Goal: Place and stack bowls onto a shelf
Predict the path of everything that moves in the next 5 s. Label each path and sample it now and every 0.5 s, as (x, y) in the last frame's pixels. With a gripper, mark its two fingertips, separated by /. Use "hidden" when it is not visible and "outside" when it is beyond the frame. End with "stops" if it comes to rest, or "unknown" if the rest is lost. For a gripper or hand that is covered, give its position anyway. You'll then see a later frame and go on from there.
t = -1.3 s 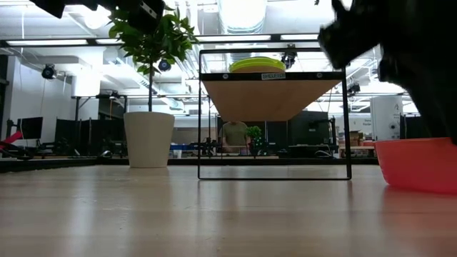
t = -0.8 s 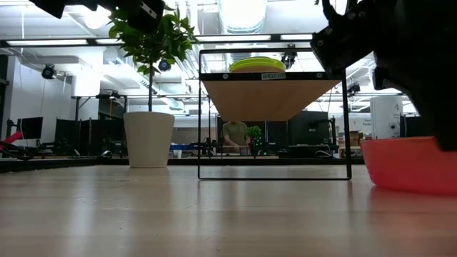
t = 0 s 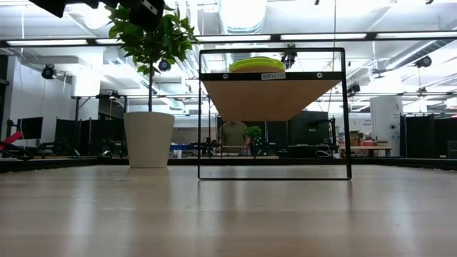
red bowl: hidden (250, 28) (256, 50) (257, 54) (257, 60) (258, 65) stops
robot's left gripper: outside outside outside outside outside outside outside (99, 29)/(99, 29) (100, 42)/(100, 42) stops
robot's right gripper: outside (257, 23)/(257, 23) (257, 44)/(257, 44) (243, 27)/(243, 31) (227, 51)/(227, 51) (250, 26)/(250, 26) (300, 38)/(300, 38) (331, 43)/(331, 43) (358, 51)/(358, 51) (358, 52)/(358, 52) (357, 55)/(357, 55)

